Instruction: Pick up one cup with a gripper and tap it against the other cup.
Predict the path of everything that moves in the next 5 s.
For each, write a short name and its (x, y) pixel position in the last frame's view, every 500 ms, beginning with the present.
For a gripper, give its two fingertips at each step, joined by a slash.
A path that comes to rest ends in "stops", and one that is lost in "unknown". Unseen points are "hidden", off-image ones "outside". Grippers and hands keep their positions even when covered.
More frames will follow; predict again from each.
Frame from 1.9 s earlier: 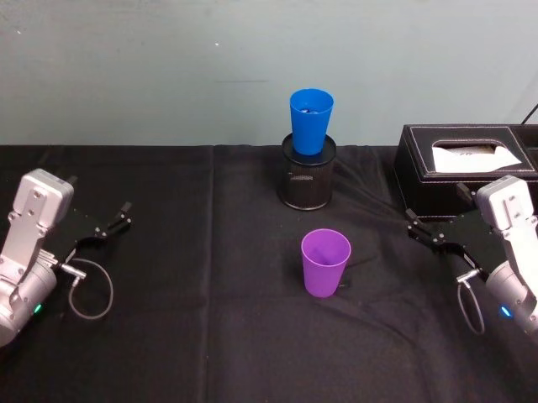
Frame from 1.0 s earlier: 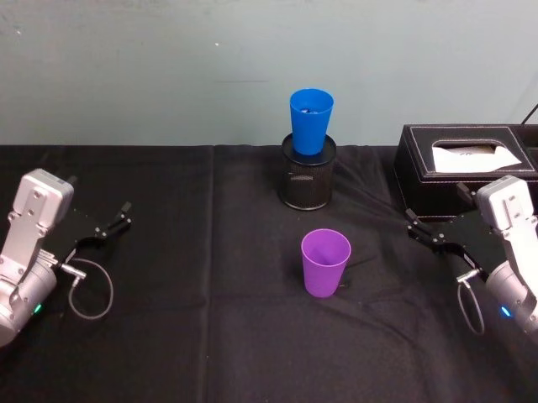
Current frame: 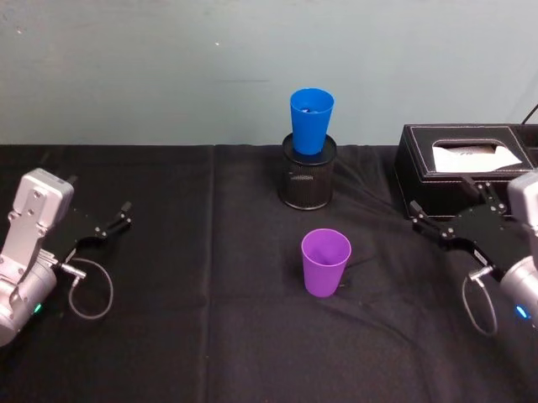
purple plastic cup: (324, 262) (324, 262) (324, 262) (324, 262) (324, 262) (324, 262) (325, 261) (326, 260) (329, 249) (337, 203) (337, 191)
robot's right gripper: (413, 207)/(462, 182) (371, 293)/(411, 256) (344, 292)/(382, 255) (325, 282)/(363, 247) (311, 274)/(347, 240) (300, 263)/(336, 231) (298, 263)/(334, 231) (301, 258)/(329, 234) (304, 245)/(332, 220) (311, 195)/(341, 173) (310, 185)/(340, 162)

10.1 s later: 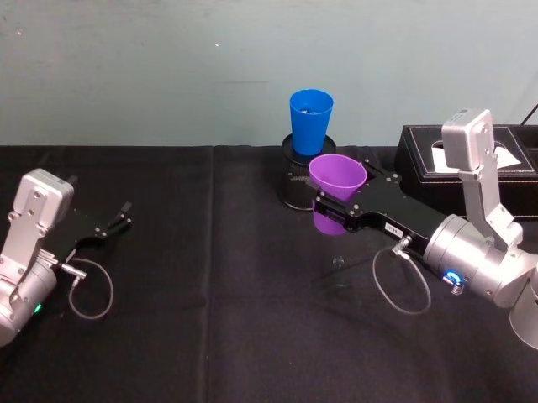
purple plastic cup: (335, 192) (335, 192) (335, 192) (335, 192) (335, 192) (334, 187) (330, 172) (321, 158) (316, 154) (312, 146) (314, 141)
robot's right gripper: (308, 186)/(339, 163) (308, 186)/(339, 163) (308, 186)/(339, 163) (308, 186)/(339, 163) (308, 186)/(339, 163) (308, 185)/(338, 162) (303, 165)/(334, 146) (297, 149)/(327, 131) (292, 145)/(322, 128) (288, 137)/(318, 121) (290, 131)/(320, 117)

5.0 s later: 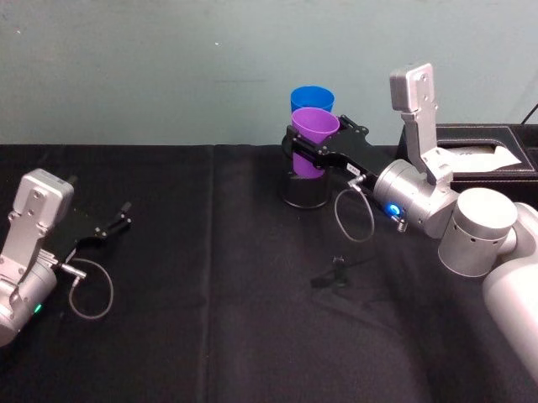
purple plastic cup: (314, 141) (313, 137) (309, 132) stops
robot's right gripper: (290, 131)/(320, 117) (289, 127)/(319, 113) (285, 119)/(315, 105) stops

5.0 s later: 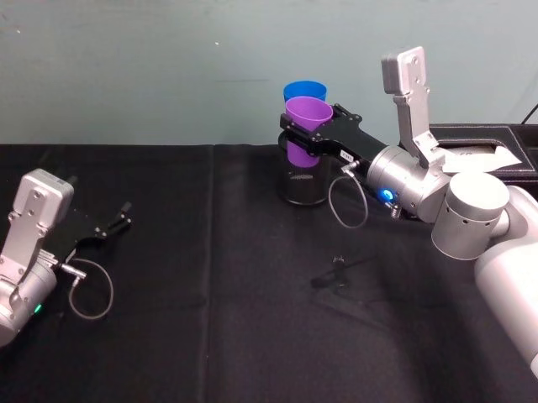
purple plastic cup: (307, 130) (307, 130) (307, 130) (306, 133) (303, 149) (315, 170) (324, 193) (329, 213) (332, 232) (331, 240) (328, 246)
blue plastic cup: (304, 113) (304, 113) (304, 113) (306, 114) (314, 119) stops
robot's right gripper: (283, 120)/(313, 106) (283, 120)/(313, 106) (283, 120)/(313, 106) (283, 121)/(313, 107) (280, 138)/(309, 123) (289, 159)/(318, 141) (299, 183)/(326, 162) (305, 212)/(334, 190) (308, 226)/(337, 205) (309, 237)/(337, 216) (305, 242)/(333, 218)

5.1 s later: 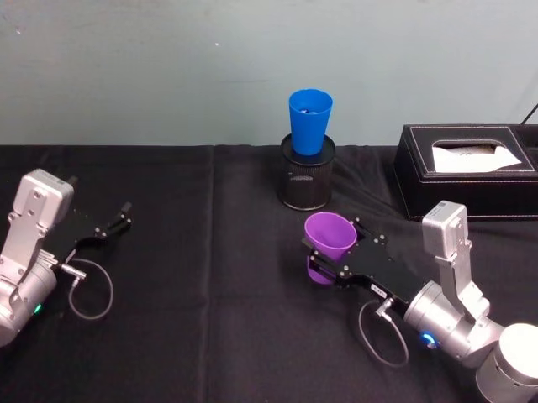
robot's right gripper: (304, 242)/(332, 219) (303, 247)/(332, 223) (302, 251)/(331, 227) (302, 252)/(330, 228) (302, 252)/(330, 229) (298, 257)/(335, 225) (316, 209)/(360, 180) (372, 202)/(422, 189) (374, 210)/(423, 198) stops

